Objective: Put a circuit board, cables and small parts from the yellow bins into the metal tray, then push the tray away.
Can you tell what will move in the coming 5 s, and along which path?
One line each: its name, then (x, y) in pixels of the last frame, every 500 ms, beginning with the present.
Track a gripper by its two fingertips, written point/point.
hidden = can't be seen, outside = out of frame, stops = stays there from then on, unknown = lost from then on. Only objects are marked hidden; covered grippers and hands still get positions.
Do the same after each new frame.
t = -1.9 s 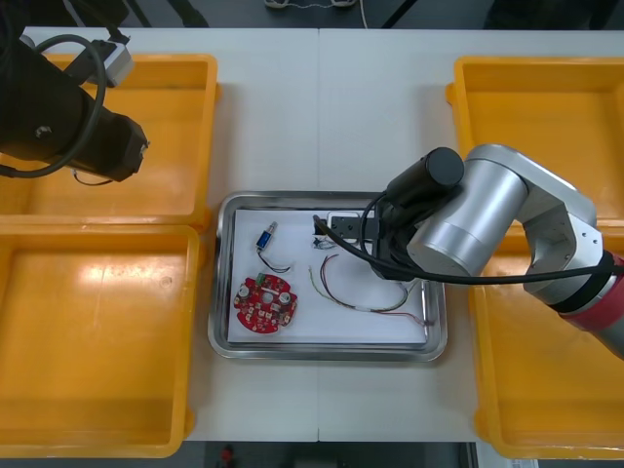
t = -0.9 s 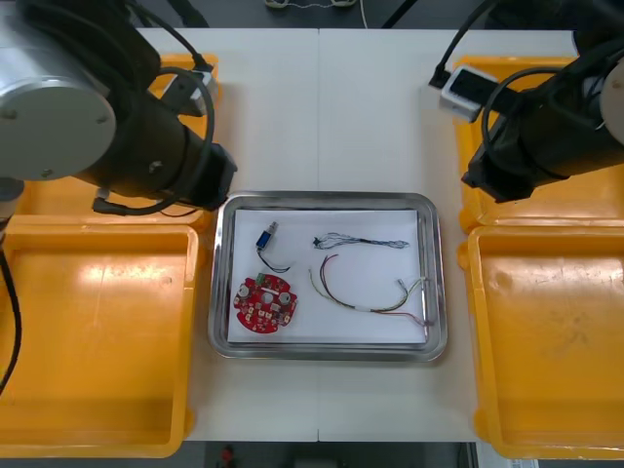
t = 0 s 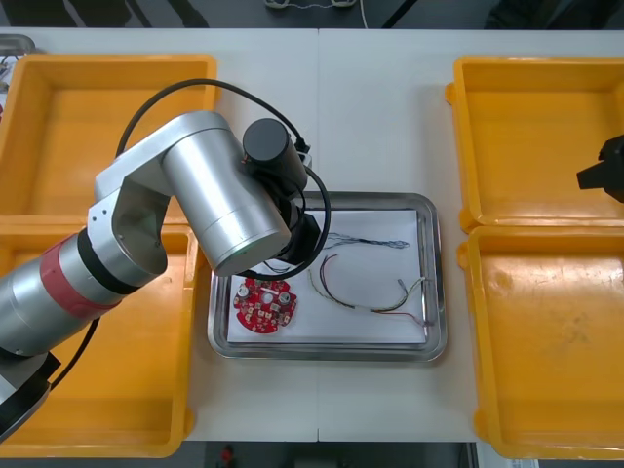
robot's left gripper: (291, 242)/(282, 240) (295, 249)/(287, 246) (296, 253)/(288, 250) (306, 257)/(277, 247) (288, 232)/(255, 226) (220, 185)/(184, 185) (128, 184)/(92, 178) (71, 214)/(33, 214) (58, 236)/(19, 238) (46, 243)/(7, 246) (47, 243)/(8, 246)
robot's right gripper: (579, 182)/(616, 175) (608, 233)/outside (610, 261)/outside (617, 273)/outside (617, 273)/outside (600, 269)/outside (521, 252)/(551, 237) (448, 285)/(470, 258) (369, 308)/(381, 274) (348, 350)/(348, 314) (339, 370)/(337, 334)

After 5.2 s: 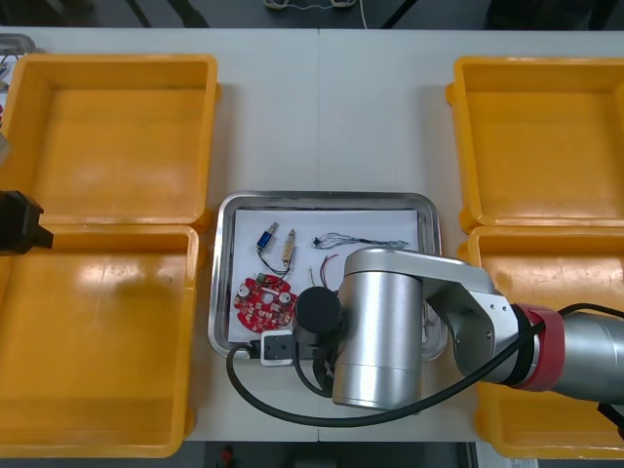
metal tray: (328, 276) (328, 276) (325, 266) (322, 245) (325, 211) (330, 178) (331, 149) (333, 119) (333, 101) (331, 90) (332, 89)
brass solenoid with black wires: (287, 253) (287, 253) (285, 246) (283, 226) (287, 194) (293, 162) (296, 133) (300, 103) (299, 85) (296, 75) (296, 74)
blue solenoid with black wires: (266, 243) (266, 243) (264, 237) (262, 217) (267, 186) (274, 154) (278, 125) (282, 96) (282, 78) (279, 69) (279, 68)
red circuit board: (265, 304) (265, 304) (264, 296) (262, 276) (267, 241) (272, 205) (276, 174) (279, 142) (280, 124) (278, 114) (280, 114)
dark thin cable bundle: (359, 241) (359, 241) (356, 232) (353, 214) (355, 183) (359, 153) (361, 127) (364, 100) (362, 83) (359, 71) (359, 69)
multicolored wire harness: (365, 297) (365, 297) (363, 288) (360, 266) (362, 233) (365, 199) (367, 170) (368, 140) (367, 122) (365, 111) (366, 109)
robot's right gripper: (336, 370)/(335, 336) (332, 367)/(331, 333) (332, 350)/(332, 338) (332, 328)/(332, 318) (334, 285)/(334, 276) (339, 241)/(339, 233) (333, 203)/(333, 196) (335, 175)/(335, 168) (336, 158)/(337, 151) (335, 150)/(335, 143) (333, 158)/(335, 129)

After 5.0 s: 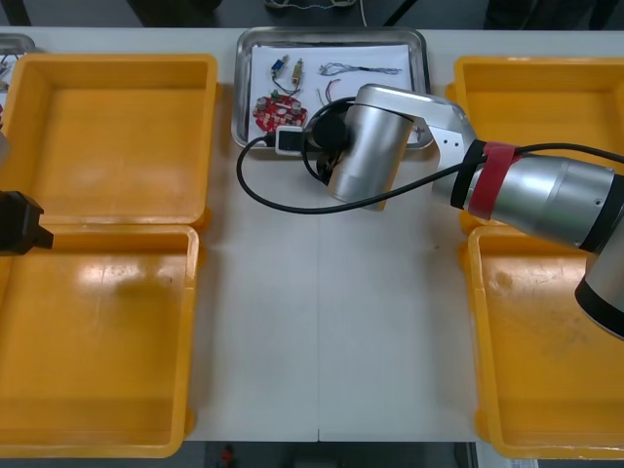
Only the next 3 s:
robot's right gripper: (333, 158)/(335, 129) (322, 161)/(328, 130) (369, 200)/(382, 167) (408, 195)/(437, 169) (500, 220)/(536, 209) (596, 242)/outside (610, 261)/outside

